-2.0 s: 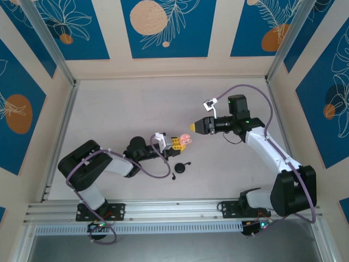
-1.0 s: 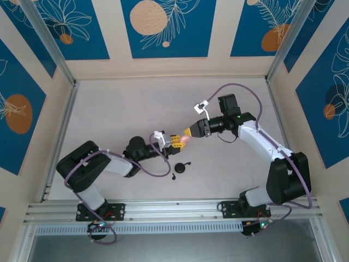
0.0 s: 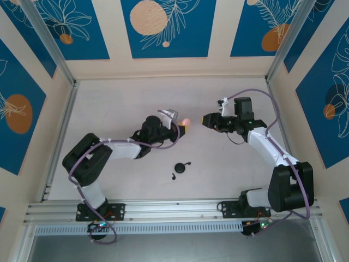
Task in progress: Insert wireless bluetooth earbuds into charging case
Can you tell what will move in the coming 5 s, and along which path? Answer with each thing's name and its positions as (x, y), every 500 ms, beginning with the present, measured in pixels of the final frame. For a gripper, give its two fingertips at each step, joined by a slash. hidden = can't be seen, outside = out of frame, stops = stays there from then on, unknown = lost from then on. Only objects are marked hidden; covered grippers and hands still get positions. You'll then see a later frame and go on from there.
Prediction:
pink earbud charging case: (186, 123) (199, 124) (203, 131) (202, 132) (202, 132) hidden hidden hidden hidden hidden hidden
black earbud charging case: (179, 168) (179, 168) (179, 168) (179, 168) (179, 168) (179, 168) (179, 168) (179, 168) (178, 165) (175, 161) (171, 151)
robot's left gripper: (185, 125)/(187, 126) (203, 125)/(204, 124) (205, 133)/(207, 133) (197, 134)/(205, 132) (180, 131)/(191, 131) (158, 144)/(169, 145) (138, 155)/(149, 154) (132, 155)/(143, 153) (132, 156)/(142, 154) (133, 156)/(143, 154) (140, 142)/(146, 144)
robot's right gripper: (204, 119)/(209, 122) (217, 125)/(222, 128) (218, 128)/(222, 131) (217, 129)/(222, 133) (213, 134)/(219, 137) (198, 146)/(207, 147) (181, 160)/(192, 158) (177, 167)/(190, 165) (176, 168)/(188, 167) (177, 167)/(186, 165) (171, 140)/(179, 141)

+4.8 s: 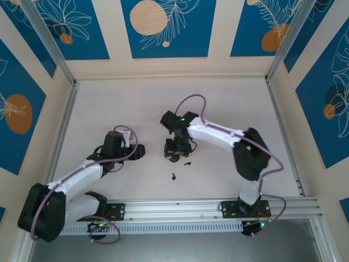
black earbud charging case: (174, 158) (168, 142) (160, 138) (160, 137) (164, 137) (166, 139) (169, 142) (171, 145) (173, 149) (169, 152) (167, 151)
robot's left gripper: (136, 148)/(144, 148) (150, 138)/(156, 144) (158, 137)/(163, 143) (159, 136)/(161, 138) (163, 137)/(164, 139) (169, 142)/(169, 145) (168, 142)/(168, 145) (167, 138)/(168, 147) (165, 142)/(167, 153) (166, 147)/(168, 156) (167, 151)/(168, 155)
robot's right gripper: (172, 154)/(181, 154) (167, 133)/(174, 136) (159, 131)/(164, 134) (157, 131)/(164, 133) (177, 130)/(185, 123) (178, 144)/(178, 131) (174, 142)/(172, 134) (174, 141)/(173, 138) (179, 146)/(178, 143) (173, 148)/(172, 146) (172, 149)/(171, 146)

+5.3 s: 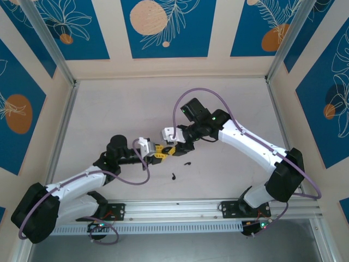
black earbud charging case: (167, 151) (167, 146) (158, 141) (149, 141) (140, 140) (136, 141) (136, 141) (136, 141) (138, 141) (140, 141) (141, 141)
robot's left gripper: (167, 151)/(167, 154) (166, 149)/(167, 152) (157, 143)/(159, 145) (142, 141)/(144, 142) (135, 141)/(138, 142) (135, 142)/(138, 143) (136, 142)/(138, 143) (136, 142)/(138, 143) (136, 143)/(138, 143) (136, 143)/(138, 144) (141, 143)/(143, 144)
robot's right gripper: (171, 149)/(170, 141) (173, 139)/(173, 131) (176, 133)/(178, 126) (170, 165)/(175, 162) (165, 175)/(170, 172) (170, 175)/(176, 171) (176, 178)/(181, 175) (174, 174)/(179, 170) (175, 175)/(179, 171) (176, 175)/(179, 172) (176, 169)/(178, 167)

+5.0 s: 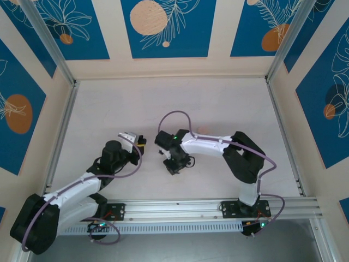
black earbud charging case: (141, 141) (154, 140) (162, 136) stops
black earbud: (177, 172) hidden hidden (164, 135) stops
robot's left gripper: (141, 143)/(143, 144) (155, 143)/(156, 145) (164, 138)/(165, 140) stops
robot's right gripper: (175, 168)/(178, 166) (176, 137)/(179, 137) (172, 129)/(174, 129) (167, 129)/(169, 129) (165, 130)/(167, 129) (165, 130)/(168, 129) (164, 130)/(169, 128) (163, 131)/(170, 128) (166, 131)/(173, 128) (169, 129)/(172, 127) (168, 131)/(170, 130)

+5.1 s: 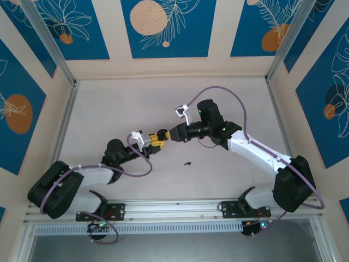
robot's right gripper: (168, 131)/(170, 130) (167, 132)/(169, 131) (166, 133)/(168, 133) (164, 135)/(165, 135) (163, 135)/(164, 134) (161, 135)/(162, 135) (159, 134)/(161, 134) (163, 132)/(165, 131) (159, 131)/(161, 130) (161, 133)/(162, 133) (162, 132)/(164, 130)

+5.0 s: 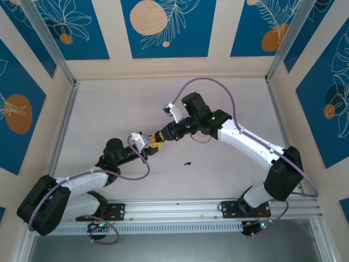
robot's right gripper: (162, 132)/(164, 130) (159, 134)/(163, 132) (159, 134)/(162, 133) (160, 135)/(162, 134) (159, 136)/(162, 135) (159, 137)/(164, 134) (165, 138)/(169, 136) (186, 156)/(193, 157) (191, 166)/(198, 169) (187, 159)/(193, 161) (187, 158)/(192, 159)

